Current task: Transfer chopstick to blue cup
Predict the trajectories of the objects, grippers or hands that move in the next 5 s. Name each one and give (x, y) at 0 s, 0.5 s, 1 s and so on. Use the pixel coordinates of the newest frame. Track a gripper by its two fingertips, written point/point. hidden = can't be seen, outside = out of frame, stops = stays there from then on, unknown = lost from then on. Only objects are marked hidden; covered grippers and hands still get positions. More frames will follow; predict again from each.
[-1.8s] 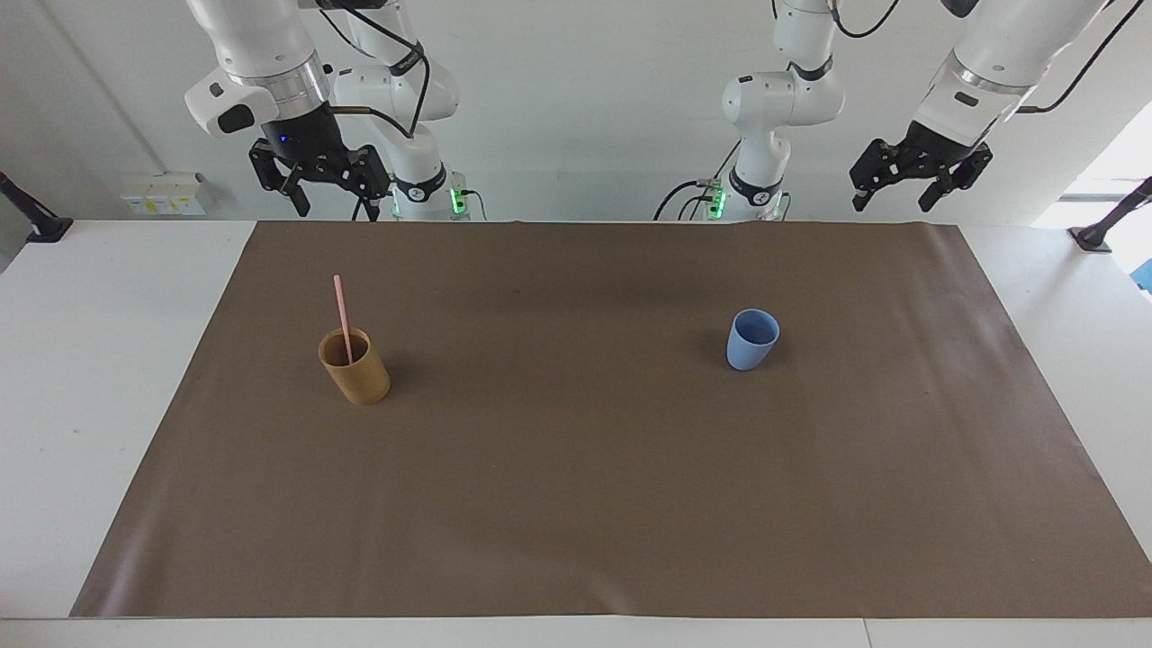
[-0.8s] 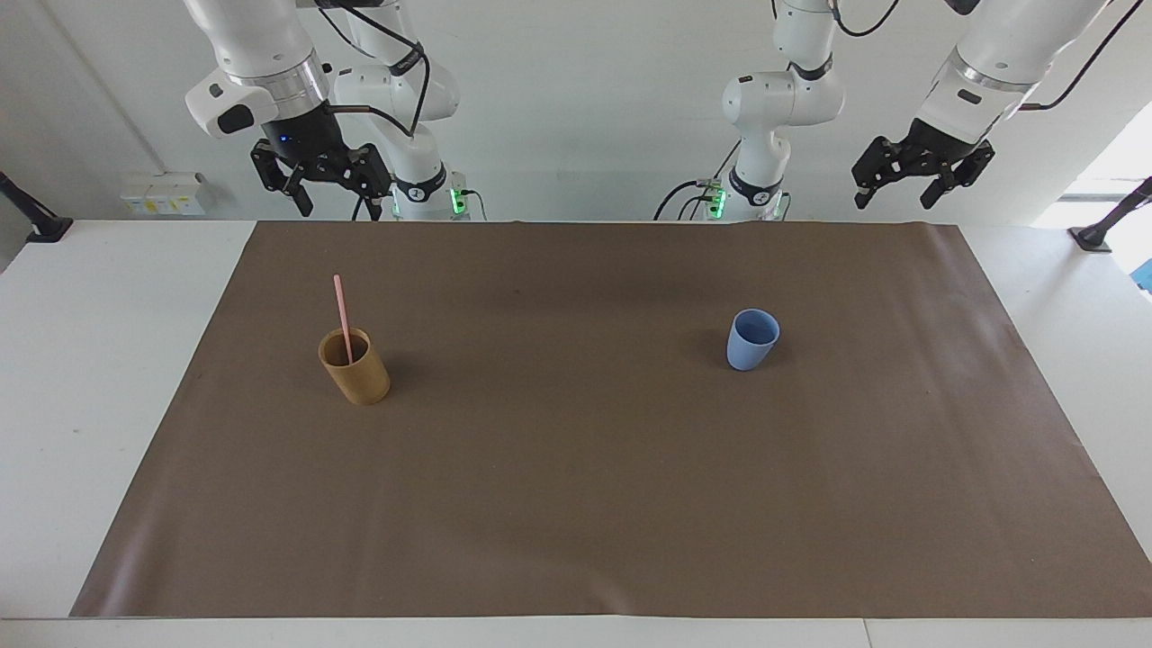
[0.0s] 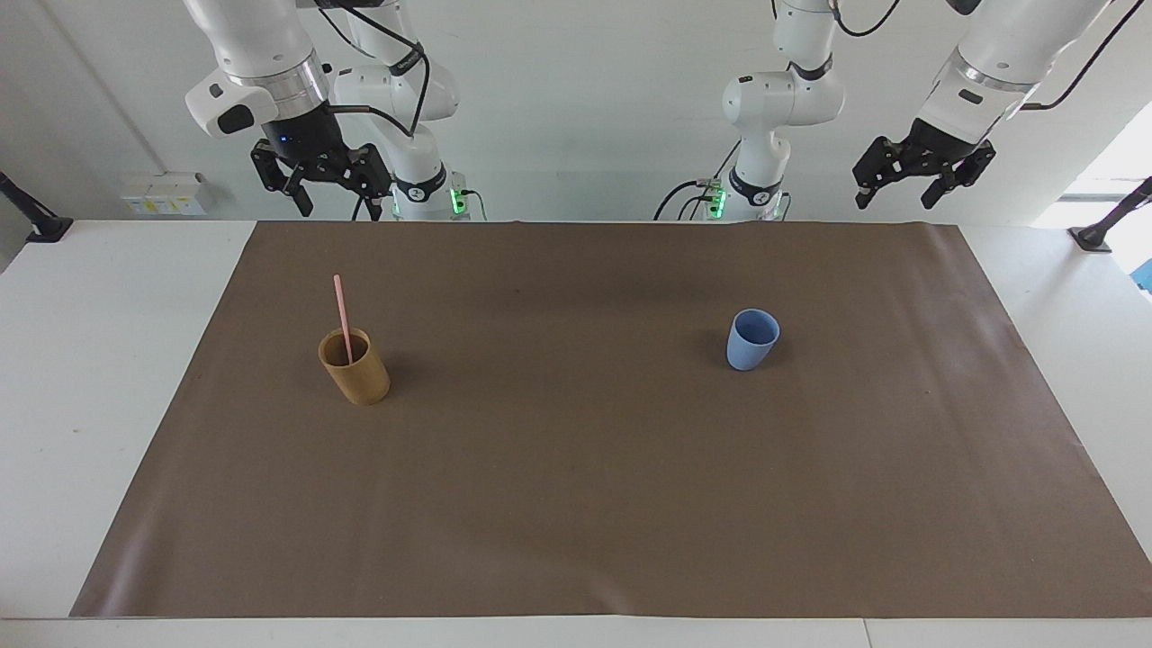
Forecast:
robot's left gripper: (865, 204)/(926, 203) (865, 204)/(927, 203) (865, 204)/(927, 203) (865, 204)/(927, 203) (865, 203)/(927, 203) (865, 203)/(927, 203) (865, 203)/(927, 203) (866, 203)/(927, 203) (866, 203)/(927, 203) (862, 206)/(923, 205) (825, 285)/(879, 284)

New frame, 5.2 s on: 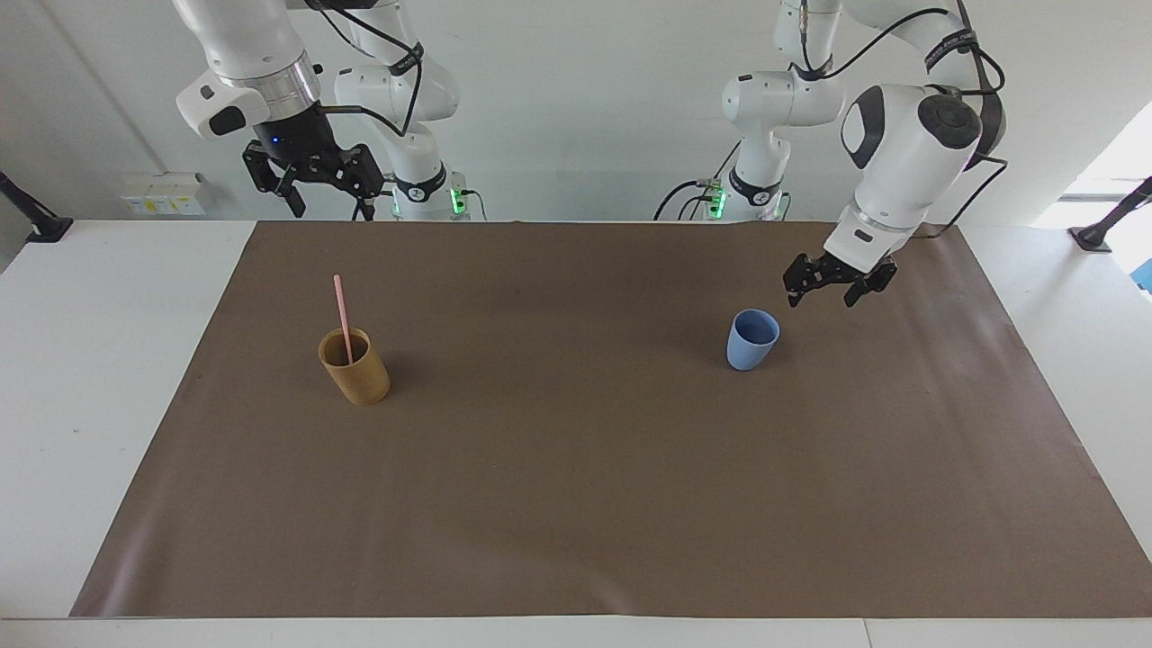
blue cup: (752, 338) (752, 338) (752, 338) (752, 338) (754, 330) (714, 323) (644, 322) (600, 338) (578, 340) stops
robot's left gripper: (798, 303)/(850, 303) (759, 327)/(808, 327) (756, 334)/(804, 334) (758, 335)/(788, 334) (779, 339)/(781, 339) (719, 298)/(722, 298) (668, 304)/(670, 303) (620, 335)/(622, 335) (595, 331)/(597, 331) (590, 335)/(595, 333) (586, 335)/(627, 322)
robot's right gripper: (303, 212)/(368, 215) (302, 212)/(367, 215) (302, 212)/(367, 215) (304, 211)/(368, 215) (304, 211)/(368, 215) (304, 211)/(367, 215) (300, 212)/(363, 216) (297, 211)/(360, 214) (301, 220)/(364, 223) (310, 246)/(371, 247) (314, 270)/(371, 273)

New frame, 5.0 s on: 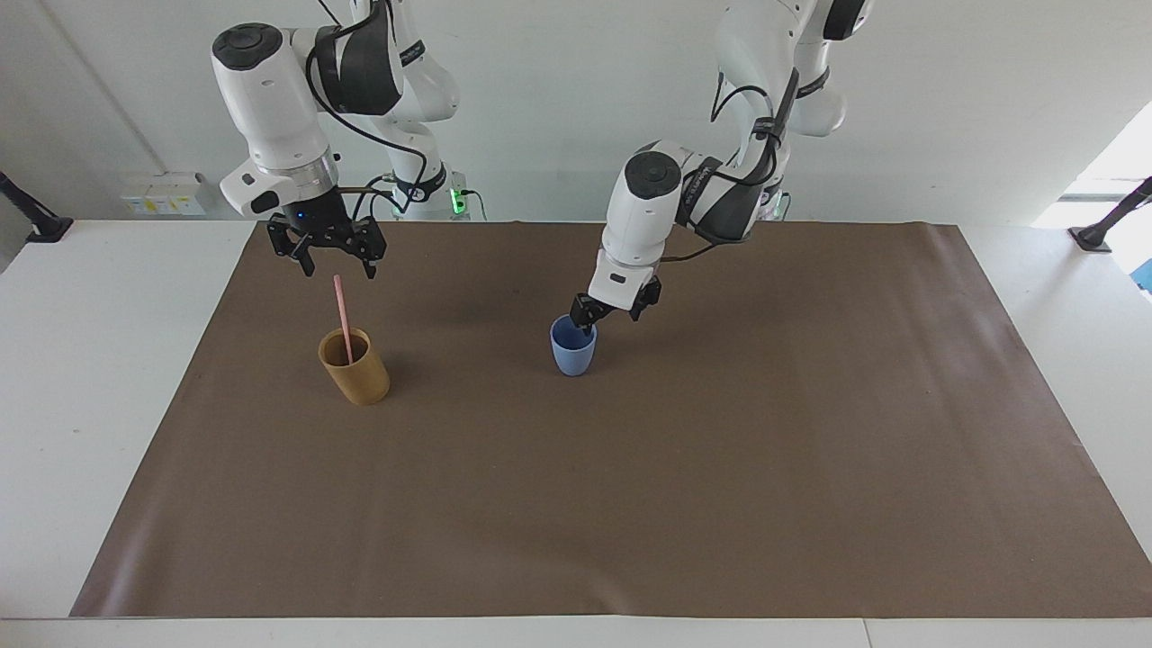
pink chopstick: (346, 335) (346, 335) (346, 335) (342, 335) (334, 315) (392, 284) (472, 268) (555, 259) (567, 271) (571, 276) (571, 310)
robot's left gripper: (588, 334)/(630, 321) (699, 310)/(748, 299) (807, 280)/(860, 280) (867, 244)/(927, 246) (866, 246)/(926, 247) (879, 227)/(941, 228) (879, 214)/(942, 215) stops
robot's right gripper: (313, 271)/(370, 273) (312, 280)/(364, 281) (318, 282)/(350, 282) (332, 283)/(337, 283) (322, 259)/(328, 259) (379, 215)/(384, 215) (471, 200)/(475, 201) (552, 199)/(555, 201) (566, 217)/(569, 219) (563, 220)/(573, 227) (563, 220)/(574, 227)

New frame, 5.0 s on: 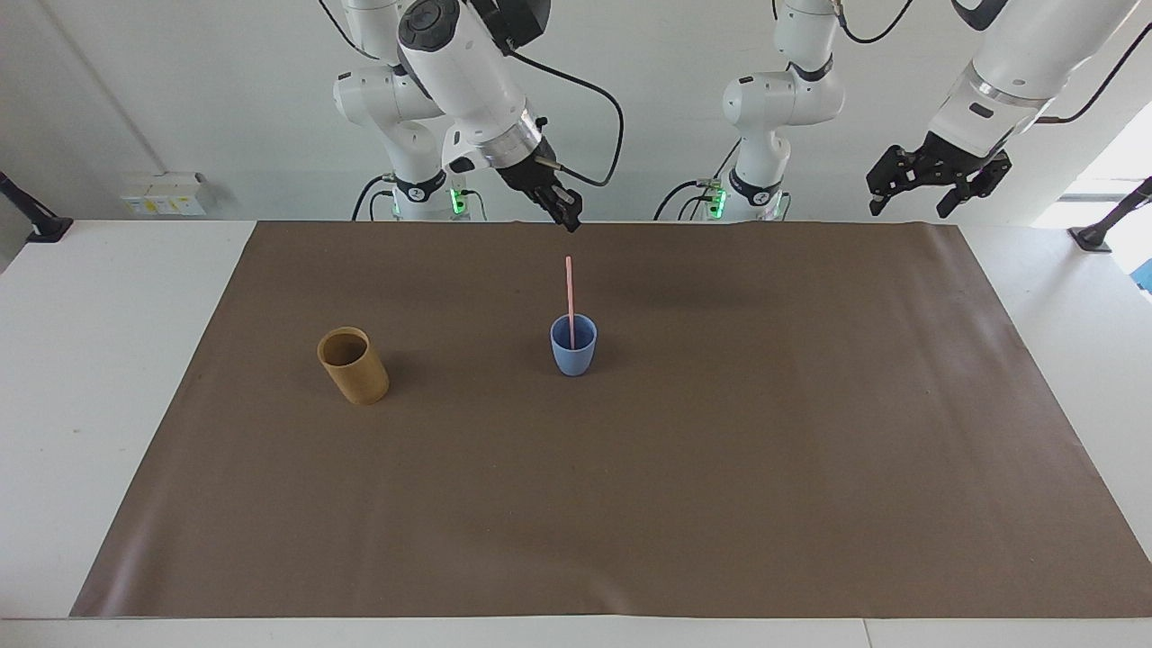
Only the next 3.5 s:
robot's right gripper: (562, 220)/(574, 227) (499, 222)/(543, 232) (420, 216)/(479, 219) (396, 215)/(457, 217) (320, 215)/(386, 219) (308, 213)/(373, 219) (293, 214)/(357, 221) (292, 214)/(356, 221)

